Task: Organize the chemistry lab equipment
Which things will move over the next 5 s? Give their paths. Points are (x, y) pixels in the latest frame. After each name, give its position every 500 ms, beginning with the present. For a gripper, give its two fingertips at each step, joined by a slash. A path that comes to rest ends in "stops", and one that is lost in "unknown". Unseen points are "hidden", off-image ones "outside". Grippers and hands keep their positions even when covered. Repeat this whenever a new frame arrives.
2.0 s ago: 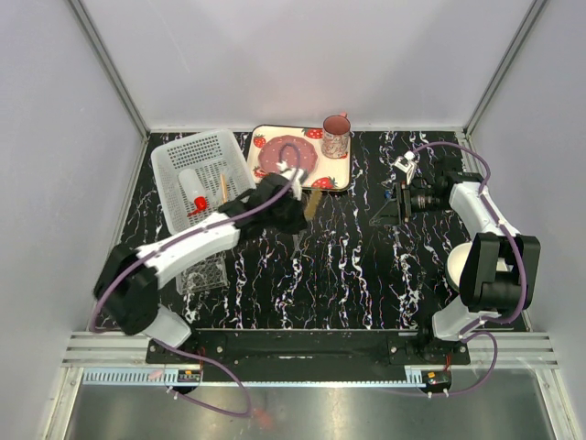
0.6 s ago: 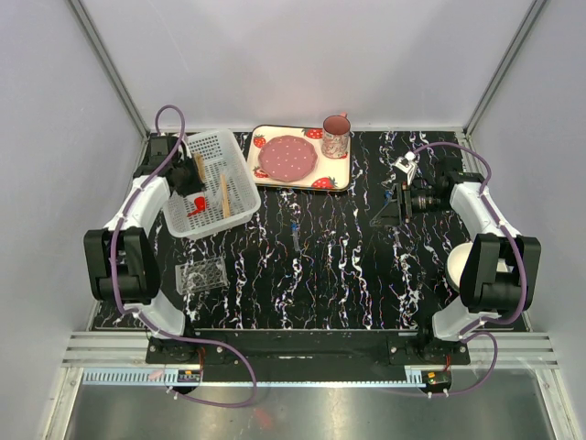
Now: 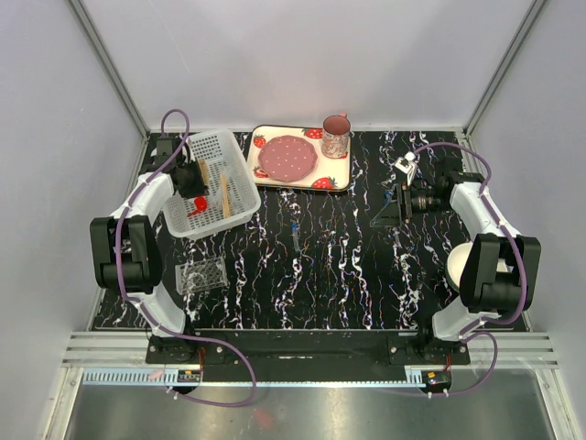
clear test tube rack: (201, 275) (201, 275) (201, 275) (201, 275) (201, 275) (201, 275) (201, 275) (201, 275) (201, 275) (204, 275) (222, 272)
robot's left gripper: (207, 192)/(207, 192) (208, 192)/(208, 192) (204, 193)/(214, 189) (185, 193)/(208, 185) (224, 255)/(249, 248) (229, 271)/(243, 266) (222, 265)/(234, 260) (219, 266)/(231, 261) (219, 269)/(228, 266) (222, 269)/(227, 267) (238, 269)/(241, 268)

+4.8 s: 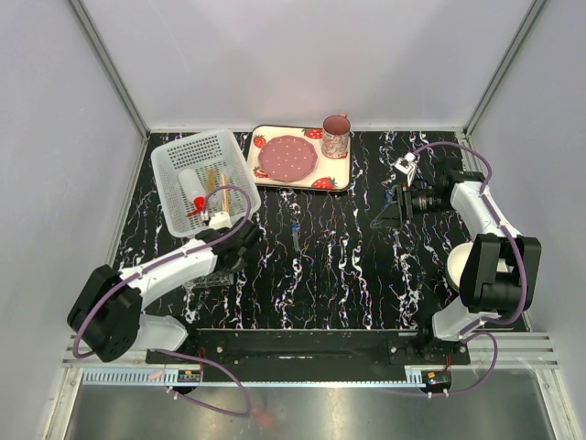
clear test tube rack: (208, 274) (240, 270) (261, 266) stops
blue-capped test tube: (396, 230) (396, 230) (396, 230) (396, 230) (396, 230) (396, 230) (396, 230) (397, 227) (387, 222) (369, 228) (366, 232)
robot's left gripper: (227, 268)/(231, 267) (261, 267)/(264, 267) (278, 263)/(288, 261) (257, 247)/(286, 244) (242, 255)/(267, 254) (245, 256)/(270, 256) (247, 258)/(271, 257) (269, 253)/(288, 251) (316, 243)/(326, 235) (352, 224)/(365, 218) (358, 227)/(368, 225)
robot's right gripper: (372, 225)/(377, 220) (372, 225)/(377, 220) (372, 225)/(377, 220) (380, 222)/(391, 218) (392, 238)/(406, 234) (394, 243)/(404, 240) (401, 240)/(407, 239) (406, 240)/(408, 240) (382, 235)/(383, 234) (372, 239)/(372, 239) (370, 241)/(370, 240)

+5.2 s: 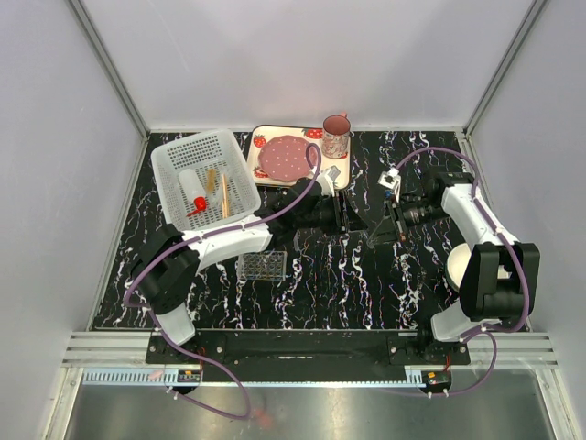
blue-capped test tube: (364, 234) (362, 234) (358, 235) (357, 236) (351, 243) (322, 249) (273, 255) (241, 259) stops
robot's left gripper: (359, 228)/(367, 226) (359, 228)/(366, 227) (356, 226)/(362, 225) (356, 229)/(360, 229) (356, 230)/(358, 230) (313, 231)/(314, 231) (249, 236)/(251, 235) (239, 240)/(241, 240) stops
robot's right gripper: (368, 242)/(368, 241) (365, 244)/(366, 243) (363, 246)/(364, 245) (363, 246)/(364, 245) (362, 247)/(363, 245) (361, 254)/(368, 239) stops

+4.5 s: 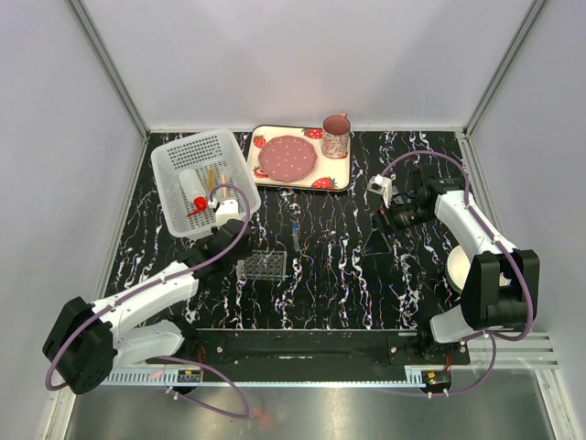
robot's left gripper: (240, 240)/(242, 240) (241, 241)/(243, 241) (233, 245)/(248, 244) (217, 235)/(248, 232) (212, 241)/(242, 238) (210, 247)/(239, 244) (211, 247)/(240, 245) (211, 248)/(240, 245) (213, 248)/(242, 246) (218, 245)/(246, 243) (269, 240)/(289, 242)
robot's right gripper: (362, 252)/(370, 237) (362, 252)/(370, 237) (362, 252)/(370, 238) (373, 230)/(391, 214) (403, 203)/(415, 201) (403, 202)/(411, 202) (401, 200)/(409, 199) (400, 192)/(408, 191) (394, 192)/(402, 191) (400, 193)/(402, 193) (403, 193)/(405, 193)

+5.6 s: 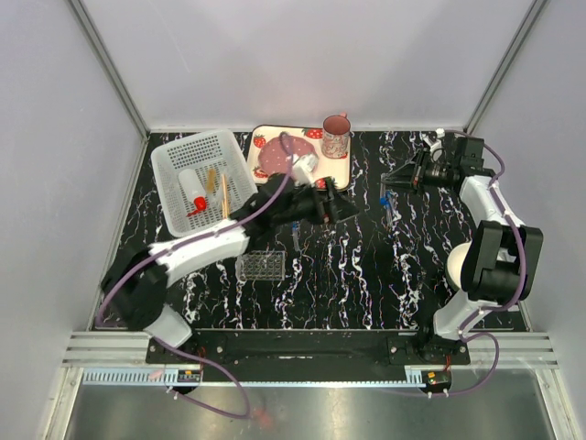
blue-capped test tube: (383, 190) (382, 190) (381, 190) (368, 201) (336, 251) (331, 271) (329, 274) (324, 272) (317, 259) (312, 246) (315, 244)
robot's left gripper: (341, 212)/(359, 211) (376, 210)/(389, 206) (383, 201)/(387, 200) (371, 213)/(373, 212) (334, 265)/(335, 265) (326, 286)/(327, 286) (328, 286)/(329, 287) (317, 273)/(326, 275) (292, 249)/(305, 253) (303, 236)/(312, 235) (312, 237)/(315, 236)
robot's right gripper: (382, 181)/(383, 182) (381, 182)/(381, 183) (381, 183)/(381, 184) (380, 184)/(382, 191) (382, 226)/(384, 197) (349, 282)/(335, 256) (338, 275)/(335, 268) (338, 281)/(336, 277) (326, 268)/(326, 265) (321, 260)/(321, 257) (323, 257)/(323, 255)

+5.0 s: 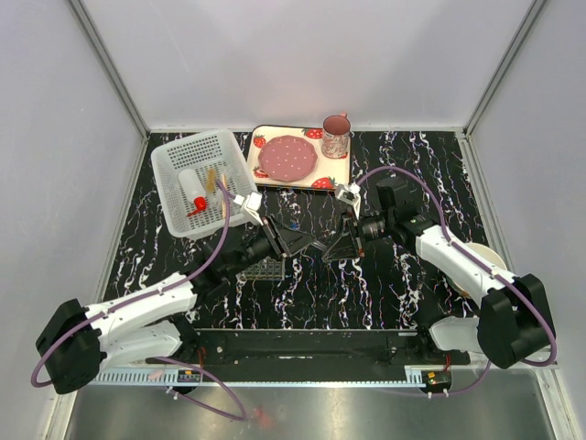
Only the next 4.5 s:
blue-capped test tube: (315, 244) (315, 244) (300, 251) (245, 254) (244, 253) (243, 256) stops
robot's left gripper: (311, 237)/(315, 236) (312, 237)/(314, 237) (294, 241)/(294, 241) (239, 253)/(239, 252) (232, 245)/(232, 245) (236, 243)/(236, 243) (238, 244)/(239, 244) (238, 244)/(239, 244) (238, 248)/(238, 248) (239, 250)/(241, 251)
robot's right gripper: (323, 257)/(323, 255) (323, 257)/(323, 255) (332, 263)/(333, 243) (355, 253)/(364, 231) stops

